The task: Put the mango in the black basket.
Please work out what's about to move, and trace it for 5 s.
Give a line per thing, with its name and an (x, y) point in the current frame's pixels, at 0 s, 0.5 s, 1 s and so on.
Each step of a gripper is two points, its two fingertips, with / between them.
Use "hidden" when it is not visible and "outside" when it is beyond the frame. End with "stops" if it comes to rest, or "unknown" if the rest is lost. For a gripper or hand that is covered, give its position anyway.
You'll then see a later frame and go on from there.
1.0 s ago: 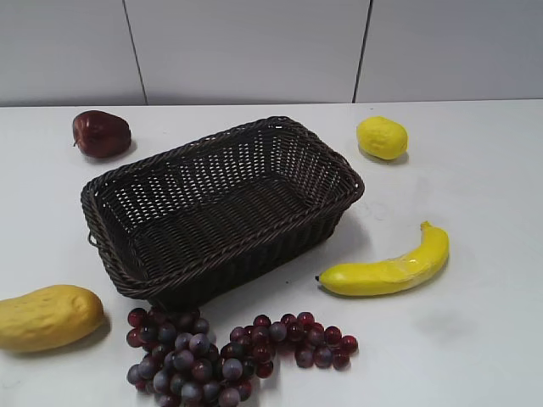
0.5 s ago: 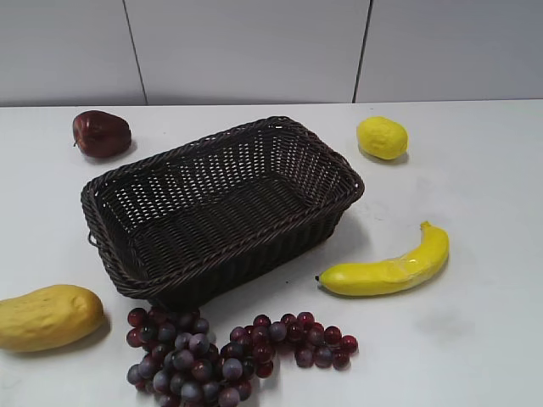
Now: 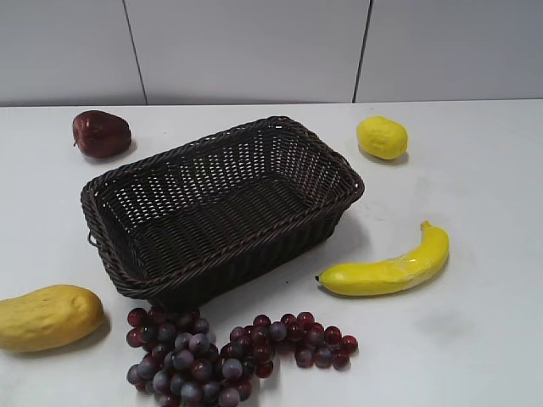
yellow-orange mango: (48, 318) (48, 318) (48, 318) (49, 316) (50, 297) (39, 231) (115, 58) (205, 179) (227, 224) (231, 217) (230, 220)
robot's left gripper: outside outside outside (18, 277)/(10, 335) (46, 290)/(38, 340) (22, 213)/(14, 266) (100, 54)/(122, 99) (195, 174)/(213, 204) (194, 136)/(220, 168) outside/(46, 105) outside

